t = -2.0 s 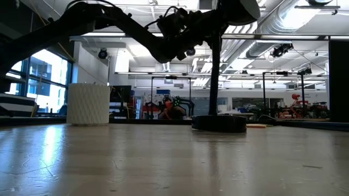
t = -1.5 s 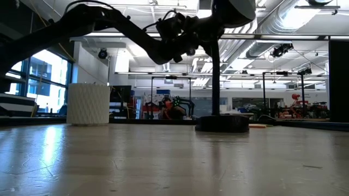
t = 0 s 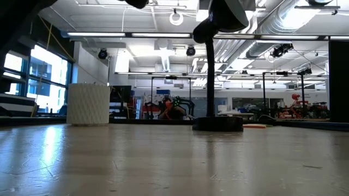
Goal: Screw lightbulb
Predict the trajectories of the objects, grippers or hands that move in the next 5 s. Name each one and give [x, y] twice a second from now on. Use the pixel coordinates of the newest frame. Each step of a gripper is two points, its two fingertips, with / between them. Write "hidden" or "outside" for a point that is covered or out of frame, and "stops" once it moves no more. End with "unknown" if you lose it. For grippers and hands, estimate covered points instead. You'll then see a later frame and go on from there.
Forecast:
white lightbulb: hidden hidden hidden hidden hidden [220, 36] [231, 26] [230, 30] [230, 31] stops
robot's left gripper: outside [219, 10]/outside [199, 3]/outside outside outside [183, 4]/[179, 8] outside [189, 20]/[183, 13] [188, 21]/[179, 18] [197, 9]/[194, 7] [211, 20]/[211, 14]
robot's right gripper: outside outside outside outside [225, 8]/[216, 26] [219, 31]/[212, 52] [228, 19]/[220, 40] [228, 23]/[221, 44] [228, 23]/[221, 45] [226, 25]/[220, 46] [226, 27]/[220, 48]

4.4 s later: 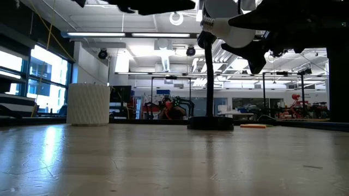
robot's left gripper: [195, 8]/[192, 8] [209, 19]/[209, 14] [214, 29]/[216, 23] [214, 26]/[217, 17] [214, 30]/[215, 25] [213, 31]/[216, 23] [215, 25]/[216, 20] [214, 21]/[216, 16] stops
robot's right gripper: [226, 25]/[220, 46] [226, 27]/[220, 48] [226, 27]/[220, 48] [226, 27]/[220, 48] [227, 28]/[221, 49] [226, 26]/[220, 47] [227, 27]/[220, 47] [228, 21]/[220, 42] [223, 17]/[218, 39] [226, 16]/[219, 41] [235, 6]/[222, 40]

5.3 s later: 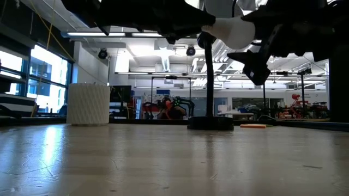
white lightbulb: [229, 32] [230, 30] [209, 24] hidden hidden hidden hidden hidden hidden [239, 4] [238, 4]
robot's left gripper: [213, 24]/[214, 19] [212, 25]/[214, 20] [181, 4]/outside outside outside outside outside [190, 17]/[185, 2] [197, 57]/[198, 49] [184, 49]/[183, 40] [203, 58]/[197, 44]
robot's right gripper: [239, 20]/[226, 55] [246, 54]/[241, 78] [258, 42]/[254, 50] outside outside outside outside outside outside [240, 4]/outside [237, 2]/outside

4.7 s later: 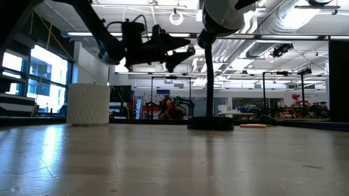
black gooseneck desk lamp: [215, 63] [215, 63] [218, 61] [215, 61] [210, 62] stops
white lightbulb: [239, 4] [237, 4] [233, 1] [230, 2] [231, 3] [230, 4] [225, 2] [223, 5] [222, 8] stops
robot's left gripper: [192, 53]/[190, 43] [210, 56]/[200, 42] [219, 38]/[205, 28] [215, 37]/[201, 27] [214, 35]/[200, 25] [208, 31]/[194, 21] [209, 33]/[195, 23] [210, 33]/[196, 23] [212, 33]/[198, 22] [213, 33]/[199, 21] [214, 30]/[200, 19]
robot's right gripper: [236, 8]/[237, 1] outside outside outside outside [226, 6]/[230, 4] [220, 3]/outside [210, 16]/[216, 14] [211, 19]/[214, 13] [213, 26]/[213, 16] [208, 16]/[217, 21]

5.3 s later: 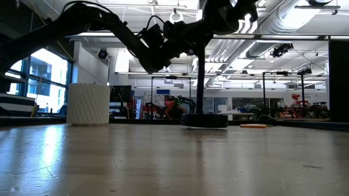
black gooseneck desk lamp: [209, 62] [218, 62] [217, 62] [217, 62] [218, 62] stops
white lightbulb: [222, 11] hidden hidden [226, 11] [227, 11] [228, 12] [229, 13] [231, 13] [232, 14] hidden hidden
robot's left gripper: [214, 31]/[200, 19] [215, 30]/[200, 19] [214, 30]/[199, 19] [215, 30]/[200, 18] [215, 30]/[200, 18] [216, 32]/[202, 19] [218, 32]/[204, 19] [220, 31]/[206, 17] stops
robot's right gripper: [207, 13]/[217, 21] [206, 16]/[216, 22] [209, 22]/[218, 24] [224, 24]/[231, 22] [233, 14]/[232, 4] [232, 6]/outside [228, 12]/outside [225, 14]/outside [223, 10]/[224, 3] [221, 1]/[229, 8] [219, 1]/[228, 9]

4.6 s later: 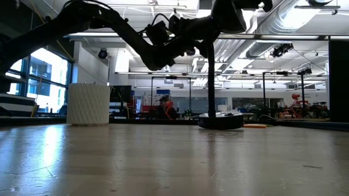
black gooseneck desk lamp: [220, 62] [220, 62] [218, 63] [216, 64] [216, 64] [217, 64] [219, 64] [217, 65] [217, 65] [215, 64] [212, 66]
robot's left gripper: [220, 29]/[207, 15] [220, 28]/[207, 15] [217, 31]/[204, 18] [211, 37]/[199, 24] [212, 38]/[200, 24] [216, 38]/[203, 23] [217, 46]/[204, 29] [205, 57]/[195, 41] [207, 48]/[196, 33] [197, 38]/[185, 22] [195, 66]/[192, 50]
robot's right gripper: [221, 1]/[229, 9] [219, 2]/[228, 10] [227, 14]/[235, 19] [272, 32]/[271, 39] outside/[346, 49] outside outside outside outside outside outside

